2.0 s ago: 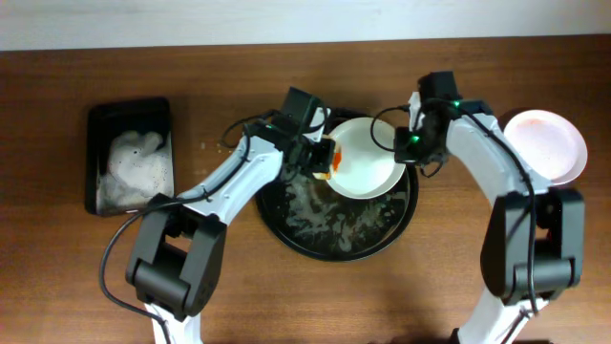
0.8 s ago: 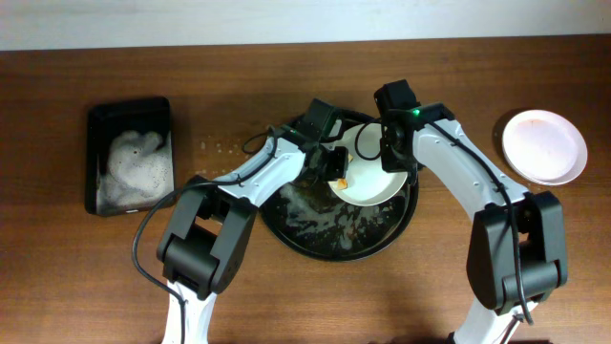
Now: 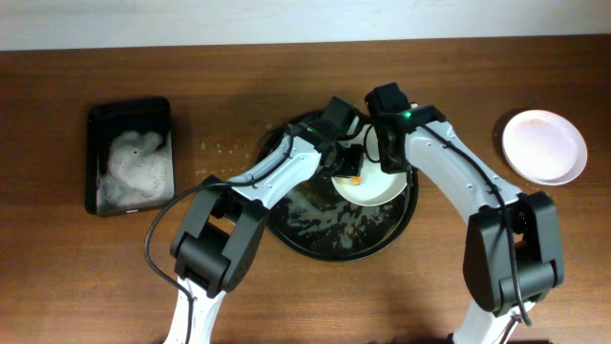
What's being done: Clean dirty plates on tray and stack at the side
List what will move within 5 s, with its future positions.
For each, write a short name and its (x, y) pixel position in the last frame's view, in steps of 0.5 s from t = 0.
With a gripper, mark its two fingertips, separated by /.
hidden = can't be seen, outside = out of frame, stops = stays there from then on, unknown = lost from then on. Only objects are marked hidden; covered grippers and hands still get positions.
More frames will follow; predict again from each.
white dirty plate: (369, 165) (358, 167) (360, 168) (363, 168) (369, 168) (390, 165) (395, 151) (385, 159) (380, 172) (378, 177) (384, 188)
yellow sponge: (351, 165) (329, 167) (339, 147) (339, 160) (326, 163) (312, 158) (311, 156) (324, 154) (348, 162) (358, 179) (345, 176)
robot's left gripper: (356, 169)/(356, 169) (327, 170)/(327, 170) (346, 149)/(347, 149) (351, 165)/(352, 165) (326, 170)/(326, 170) (302, 160)/(303, 160) (313, 158)/(315, 158) (324, 157)/(327, 157) (357, 161)/(359, 161) (361, 182)/(361, 182) (344, 181)/(344, 181)
robot's right gripper: (411, 160)/(411, 160) (401, 161)/(401, 161) (403, 161)/(403, 161) (406, 161)/(406, 161) (403, 160)/(403, 160) (430, 153)/(430, 153) (409, 128)/(409, 128) (407, 136)/(407, 136) (412, 154)/(412, 154) stops

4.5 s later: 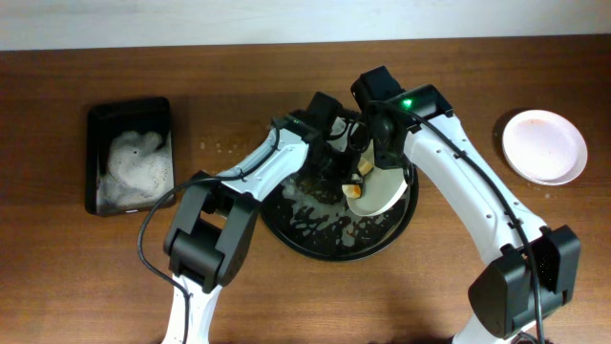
white dirty plate: (378, 177) (384, 188) (389, 198) (390, 201) (385, 198) (381, 196) (381, 196) (390, 186) (400, 174) (410, 162) (409, 161)
yellow sponge: (358, 179) (345, 176) (333, 173) (362, 175) (369, 191) (355, 189) (334, 163) (328, 157) (325, 158) stops
robot's left gripper: (361, 182)/(361, 182) (344, 181)/(344, 181) (333, 174)/(333, 174) (366, 172)/(366, 172) (373, 198)/(373, 198) (349, 186)/(349, 186) (333, 160)/(333, 160) (327, 157)/(327, 157) stops
robot's right gripper: (410, 155)/(411, 155) (410, 154)/(410, 154) (394, 160)/(427, 159) (424, 204)/(442, 214) (418, 214)/(421, 216) (417, 215)/(417, 215) (417, 217)/(417, 217) (443, 200)/(443, 200) (427, 170)/(427, 170) (435, 150)/(435, 150) (436, 149)/(436, 149)

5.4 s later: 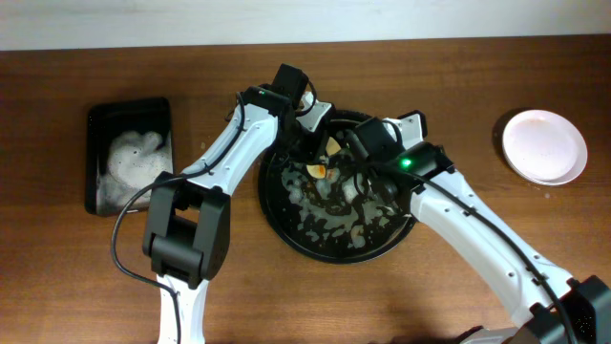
white dirty plate: (393, 167) (482, 132) (504, 136) (525, 140) (543, 144) stops
yellow sponge: (323, 159) (323, 159) (322, 160) (322, 161) (289, 155) (155, 135) (135, 170) stops
robot's left gripper: (326, 160)/(328, 160) (326, 160)/(328, 161) (325, 162)/(328, 162) (325, 162)/(328, 162) (316, 157)/(319, 157) (138, 134)/(142, 133) (108, 173)/(148, 170) (150, 129)/(203, 137) (159, 132)/(213, 142) stops
robot's right gripper: (436, 164)/(437, 164) (532, 157)/(532, 157) (585, 163)/(585, 164) (565, 159)/(573, 184) (532, 101)/(551, 121) (427, 123)/(460, 132) (422, 129)/(455, 137) (381, 150)/(427, 142) (382, 179)/(428, 167) (452, 188)/(518, 164) (437, 219)/(492, 209)

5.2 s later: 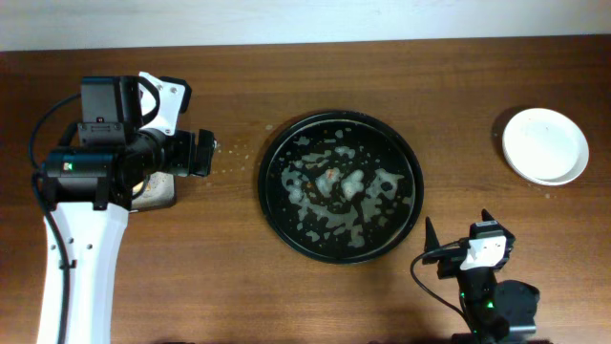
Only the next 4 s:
robot's left gripper: (159, 132)/(213, 143) (159, 132)/(213, 143) (159, 132)/(213, 143) (123, 129)/(187, 134) (132, 206)/(192, 206) (150, 219)/(204, 219) stops

